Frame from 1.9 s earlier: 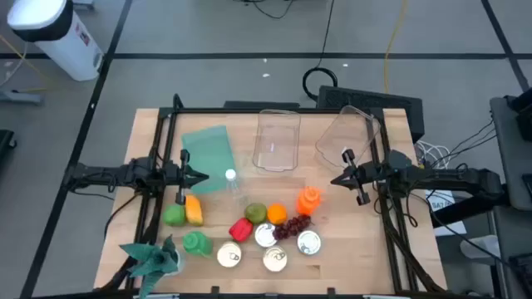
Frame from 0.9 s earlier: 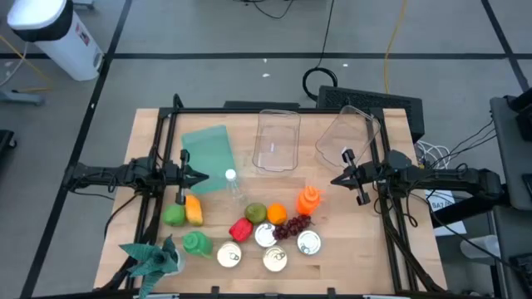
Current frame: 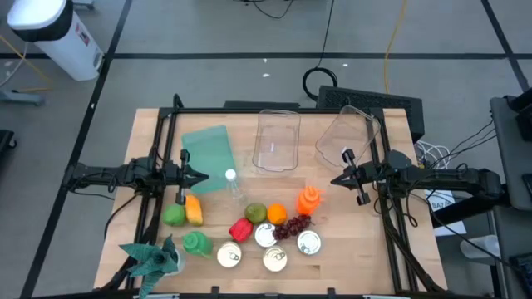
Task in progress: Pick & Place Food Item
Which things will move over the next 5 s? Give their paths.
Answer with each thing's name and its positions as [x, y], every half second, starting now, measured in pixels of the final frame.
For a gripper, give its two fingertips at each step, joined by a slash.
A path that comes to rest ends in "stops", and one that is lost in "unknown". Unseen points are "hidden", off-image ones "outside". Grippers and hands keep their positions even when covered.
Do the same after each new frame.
robot's left gripper: [209, 177]/[209, 178] [209, 177]/[209, 178] [209, 177]/[209, 178] [209, 177]/[209, 178] [209, 177]/[209, 178] [208, 175]/[208, 177] [198, 166]/[198, 168] [197, 154]/[198, 155] [203, 155]/[204, 156] stops
robot's right gripper: [329, 185]/[329, 185] [329, 185]/[329, 185] [329, 185]/[329, 185] [329, 185]/[329, 185] [329, 185]/[329, 185] [330, 185]/[330, 185] [329, 182]/[329, 182] [332, 177]/[332, 177] [327, 167]/[326, 154] [314, 173]/[312, 154] [311, 199]/[304, 181]

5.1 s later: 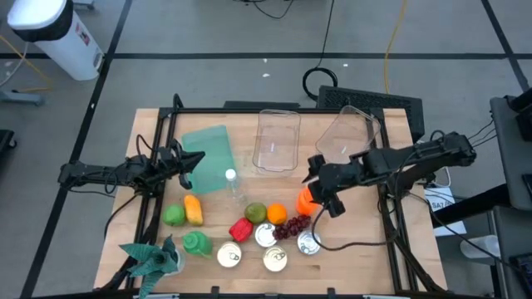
orange squeeze bottle: [308, 201] [308, 201] [308, 201] [308, 202] [310, 189] [324, 150] [341, 126] [340, 135] [334, 141] [331, 143] [329, 146]
robot's right gripper: [311, 200]/[304, 183] [313, 204]/[305, 187] [312, 202]/[306, 186] [313, 206]/[307, 193] [313, 195]/[308, 182] [337, 144]/[342, 130] [349, 128]/[357, 116] [339, 137]/[346, 126] [328, 143]/[335, 133] [328, 144]/[338, 132] [334, 129]/[343, 113]

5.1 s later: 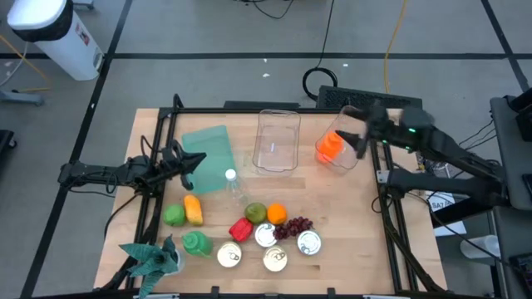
robot's right gripper: [336, 131]/[343, 114] [321, 160]/[321, 153] [317, 180]/[316, 180] [305, 203]/[305, 203] [301, 217]/[299, 205] [301, 219]/[301, 206] [303, 222]/[303, 209] [300, 226]/[299, 213] [298, 225]/[298, 215] [298, 222]/[297, 216] [296, 216]/[296, 216]

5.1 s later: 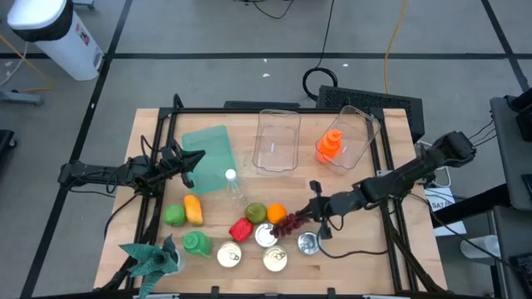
bunch of purple grapes: [288, 224] [282, 188] [275, 161] [272, 153] [275, 156] [276, 158] [277, 159] [277, 161] [274, 160] stops
robot's right gripper: [297, 215]/[297, 215] [290, 186]/[290, 186] [279, 136]/[279, 136] [272, 143]/[272, 143] [271, 148]/[274, 138] [292, 137]/[295, 126] [282, 167]/[282, 157] [279, 163]/[279, 154] [274, 161]/[274, 152] [276, 136]/[279, 131] [270, 143]/[271, 139]

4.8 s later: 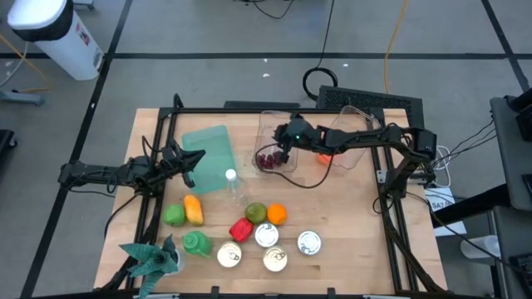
robot's right gripper: [272, 137]/[274, 133] [270, 148]/[270, 148] [264, 159]/[264, 159] [271, 158]/[271, 158] [265, 151]/[265, 151] [290, 151]/[290, 151] [321, 173]/[321, 173] [319, 180]/[319, 180] [318, 183]/[318, 183] [308, 191]/[308, 190] [291, 212]/[289, 198]

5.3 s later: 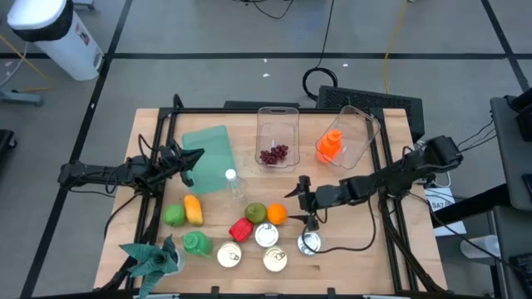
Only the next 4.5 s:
robot's left gripper: [204, 150]/[204, 151] [204, 150]/[205, 151] [204, 150]/[205, 152] [204, 151]/[205, 152] [203, 150]/[203, 151] [203, 154]/[203, 156] [211, 156]/[211, 157] [209, 150]/[209, 151] [209, 149]/[210, 150] [214, 171]/[214, 173]
robot's right gripper: [288, 216]/[285, 198] [289, 213]/[287, 194] [310, 236]/[304, 221] [313, 241]/[308, 222] [311, 237]/[306, 219] [310, 235]/[306, 217] [309, 236]/[305, 218] [294, 220]/[293, 201] [272, 198]/[268, 174] [266, 183]/[259, 162]

